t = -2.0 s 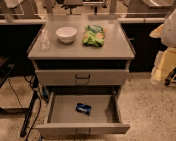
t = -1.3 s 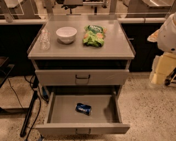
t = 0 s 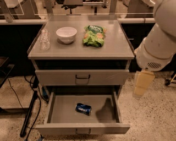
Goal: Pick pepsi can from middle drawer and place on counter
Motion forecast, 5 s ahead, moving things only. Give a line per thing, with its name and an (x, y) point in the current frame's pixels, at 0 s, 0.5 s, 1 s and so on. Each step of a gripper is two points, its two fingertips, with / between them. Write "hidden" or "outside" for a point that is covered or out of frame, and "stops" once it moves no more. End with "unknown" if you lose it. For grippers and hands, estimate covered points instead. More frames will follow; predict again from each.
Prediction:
robot gripper: (137, 96)/(135, 52) (129, 106)/(128, 63) (119, 112)/(120, 72) (108, 116)/(110, 80) (103, 118)/(106, 83) (102, 118)/(104, 85) (100, 118)/(103, 86) (97, 115)/(101, 87) (94, 114)/(99, 88) (92, 115)/(97, 89) (90, 115)/(95, 90)

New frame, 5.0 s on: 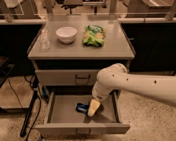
robot gripper: (90, 115)/(95, 90) (88, 116)/(93, 92) (86, 117)/(91, 94) (85, 118)/(90, 96) (84, 119)/(90, 97) (82, 120)/(89, 99) (82, 120)/(89, 100) (81, 120)/(88, 101) (79, 121)/(87, 101) stops

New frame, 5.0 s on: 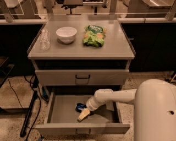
blue pepsi can: (84, 109) (83, 109) (83, 110) (83, 110) (83, 110) (84, 108) (85, 108) (89, 108) (90, 108) (96, 106) (101, 103)
robot gripper: (79, 120)/(87, 102) (81, 117)/(87, 103) (82, 113)/(86, 106) (82, 113)/(86, 106) (82, 113)/(86, 106) (83, 112)/(87, 104) (84, 112)/(88, 104) (87, 112)/(92, 104) (89, 113)/(93, 104) (94, 110)/(100, 101) (99, 108)/(105, 99)

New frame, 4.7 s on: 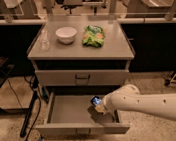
blue pepsi can: (99, 105) (102, 102) (106, 98) (110, 93) (113, 88) (114, 84) (116, 79) (120, 72) (125, 65) (128, 60) (131, 53)
robot gripper: (97, 109)/(102, 101) (100, 107)/(106, 98) (103, 103)/(110, 95) (108, 98)/(115, 90) (110, 93)/(118, 85) (110, 89)/(119, 81) (112, 85)/(122, 76) (116, 78)/(126, 69) (120, 71)/(131, 62) (122, 66)/(134, 57) (125, 58)/(137, 51)

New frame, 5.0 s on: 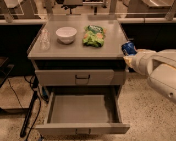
blue pepsi can: (131, 53) (131, 49) (130, 45) (130, 42) (127, 40) (127, 39) (126, 36) (124, 33) (123, 34) (121, 34) (117, 22)
robot gripper: (125, 58)/(137, 51) (124, 54)/(137, 47) (124, 50)/(137, 44) (123, 47)/(136, 41) (120, 44)/(134, 40) (120, 43)/(134, 39) (119, 40)/(133, 36) (117, 38)/(132, 33) (115, 39)/(129, 34) (112, 39)/(127, 35) (110, 27)/(124, 22)

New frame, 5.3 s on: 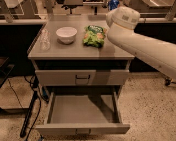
blue pepsi can: (114, 10) (115, 11) (118, 17) (117, 23) (115, 29) (114, 31) (114, 35) (114, 36) stops
robot gripper: (108, 15)/(121, 10) (109, 16)/(122, 10) (112, 21)/(125, 16) (111, 26)/(123, 21) (109, 31)/(122, 26) (108, 33)/(120, 28) (108, 37)/(120, 32) (109, 37)/(121, 32) (109, 37)/(121, 32) (109, 37)/(121, 32) (109, 39)/(123, 31)

